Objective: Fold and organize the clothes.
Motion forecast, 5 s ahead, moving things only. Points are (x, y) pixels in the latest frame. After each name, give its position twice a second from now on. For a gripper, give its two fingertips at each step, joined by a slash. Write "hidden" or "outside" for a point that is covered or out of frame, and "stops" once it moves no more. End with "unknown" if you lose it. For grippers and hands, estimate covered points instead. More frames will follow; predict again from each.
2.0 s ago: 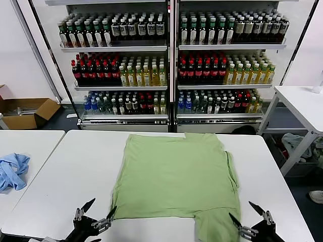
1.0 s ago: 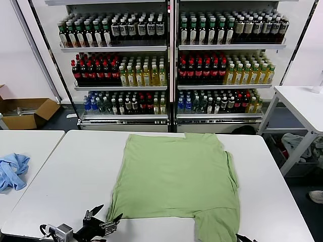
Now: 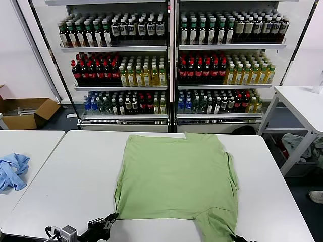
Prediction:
light green shirt: (179, 180) (176, 181) (177, 174) (176, 170) (175, 165) (174, 163) (174, 163) (174, 163) (172, 164) stops
robot's left gripper: (116, 215)/(117, 215) (113, 207)/(114, 207) (115, 183)/(116, 183) (116, 162)/(118, 162) (108, 158)/(118, 159) (109, 176)/(125, 178) (113, 181)/(126, 182) (119, 181)/(122, 182) (116, 183)/(117, 183) (118, 183)/(119, 184) (119, 183)/(120, 183)
robot's right gripper: (230, 232)/(228, 233) (224, 219)/(223, 219) (224, 183)/(223, 183) (218, 160)/(217, 160) (227, 157)/(216, 159) (233, 181)/(217, 185) (225, 190)/(219, 192) (224, 191)/(223, 192) (229, 192)/(228, 192) (229, 190)/(223, 192) (228, 189)/(215, 192)

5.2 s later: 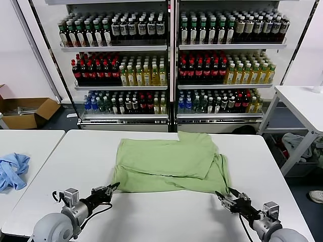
light green shirt: (171, 166) (170, 167) (170, 168) (170, 169) (168, 181) (166, 192) (166, 195) stops
robot's left gripper: (118, 183)/(119, 184) (118, 183)/(119, 183) (115, 182)/(116, 183) (111, 188)/(112, 189) (100, 206)/(101, 206) (96, 215)/(101, 216) (83, 198)/(100, 202) (84, 176)/(102, 181) (86, 166)/(102, 169) (95, 161)/(110, 164) (104, 159)/(118, 163)
robot's right gripper: (224, 188)/(216, 191) (223, 190)/(222, 190) (228, 189)/(227, 189) (228, 196)/(227, 197) (230, 217)/(229, 217) (237, 215)/(231, 217) (249, 186)/(233, 190) (233, 154)/(218, 159) (213, 141)/(200, 146) (205, 141)/(192, 145) (202, 144)/(190, 149)

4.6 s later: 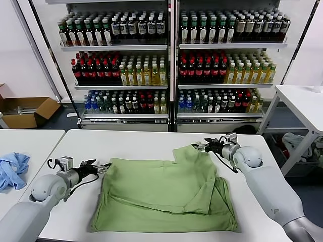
light green shirt: (166, 195) (166, 195) (166, 195) (166, 194) (166, 195) (166, 200) (166, 206) stops
robot's left gripper: (97, 160)/(112, 163) (105, 160)/(119, 163) (112, 164)/(119, 166) (115, 161)/(116, 162) (111, 159)/(111, 159) (104, 168)/(105, 168) (105, 187)/(106, 187) (102, 195)/(107, 198) (90, 190)/(107, 194) (83, 202)/(104, 201) (94, 210)/(108, 209)
robot's right gripper: (205, 142)/(192, 146) (201, 145)/(190, 150) (194, 149)/(191, 150) (193, 145)/(192, 145) (197, 143)/(196, 143) (205, 158)/(204, 158) (211, 178)/(210, 179) (223, 187)/(218, 189) (265, 173)/(248, 177) (277, 168)/(257, 171) (281, 167)/(261, 169)

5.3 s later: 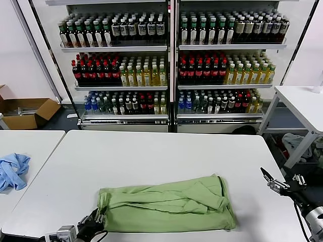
light green shirt: (166, 207) (166, 206) (127, 197) (103, 192) (113, 195) (117, 195) (118, 196) (119, 198) stops
robot's left gripper: (100, 211)/(107, 210) (102, 204)/(103, 204) (58, 177)/(59, 177) (54, 157)/(55, 157) (101, 171)/(102, 171) (132, 190)/(134, 191) (136, 185)/(150, 191) (97, 176)/(116, 181) (89, 180)/(106, 181) (96, 186)/(106, 186) (102, 188)/(103, 188)
robot's right gripper: (281, 166)/(261, 169) (279, 165)/(260, 167) (276, 163)/(257, 166) (276, 165)/(257, 167) (274, 166)/(255, 168) (271, 168)/(252, 170) (267, 169)/(248, 171) (267, 171)/(249, 172) (268, 172)/(250, 173) (267, 171)/(249, 172) (269, 169)/(251, 171)

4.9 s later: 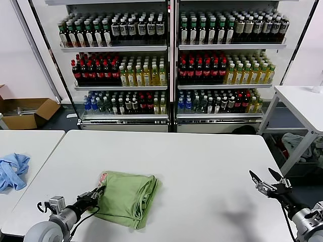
light green shirt: (126, 199) (100, 191) (79, 183) (70, 178) (100, 184) (129, 190) (129, 190) (129, 190) (131, 190) (150, 192) (168, 194)
robot's left gripper: (103, 189)/(105, 189) (77, 181)/(78, 180) (27, 157)/(29, 157) (93, 168)/(95, 168) (138, 173)/(139, 173) (141, 171)/(151, 170) (106, 158)/(124, 157) (97, 157)/(116, 157) (93, 158)/(112, 157) (96, 161)/(115, 160) (106, 184)/(125, 187)
robot's right gripper: (268, 169)/(250, 171) (269, 167)/(250, 169) (267, 167)/(249, 169) (264, 169)/(246, 171) (257, 170)/(239, 173) (239, 170)/(221, 175) (194, 180)/(179, 188) (164, 190)/(154, 197) (157, 192)/(156, 193) (185, 191)/(184, 192) (203, 193)/(199, 195)

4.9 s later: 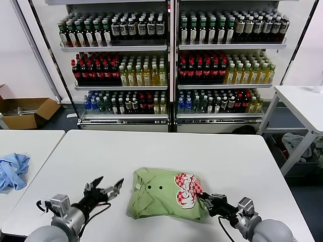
robot's left gripper: (104, 179)/(123, 181) (113, 203)/(132, 209) (123, 206)/(141, 212) (129, 206)/(145, 212) (134, 207)/(141, 210) (134, 207)/(135, 208) (131, 204)/(138, 207) (121, 193)/(139, 200) (116, 187)/(136, 194) (115, 184)/(135, 190) (115, 183)/(134, 188)
robot's right gripper: (199, 193)/(197, 195) (213, 198)/(202, 205) (212, 205)/(195, 217) (203, 212)/(194, 218) (198, 217)/(196, 217) (199, 215)/(198, 216) (201, 211)/(194, 216) (204, 187)/(187, 197) (190, 182)/(174, 190) (185, 177)/(170, 186) (171, 182)/(156, 193)

